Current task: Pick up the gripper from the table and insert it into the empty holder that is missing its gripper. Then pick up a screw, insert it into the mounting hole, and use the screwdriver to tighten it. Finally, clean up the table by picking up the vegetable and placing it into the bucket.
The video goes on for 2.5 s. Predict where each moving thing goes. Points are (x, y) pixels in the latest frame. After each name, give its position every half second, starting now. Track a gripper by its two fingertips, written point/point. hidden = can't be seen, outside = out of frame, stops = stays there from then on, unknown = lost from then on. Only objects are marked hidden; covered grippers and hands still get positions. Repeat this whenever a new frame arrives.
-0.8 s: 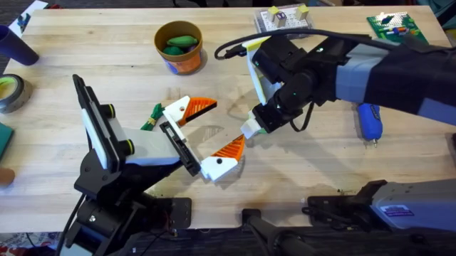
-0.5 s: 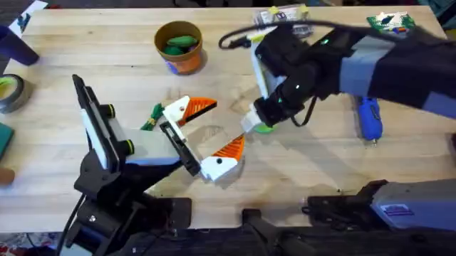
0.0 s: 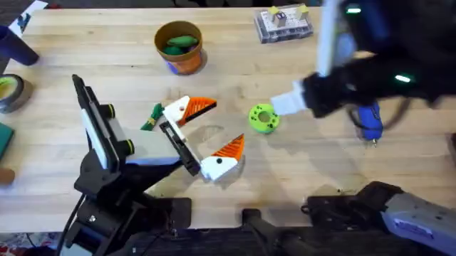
right gripper: (276, 114)/(272, 101) (280, 132)/(277, 119) (272, 141)/(268, 130) (265, 139)/(261, 130) (266, 136)/(261, 127) (267, 134)/(263, 126)

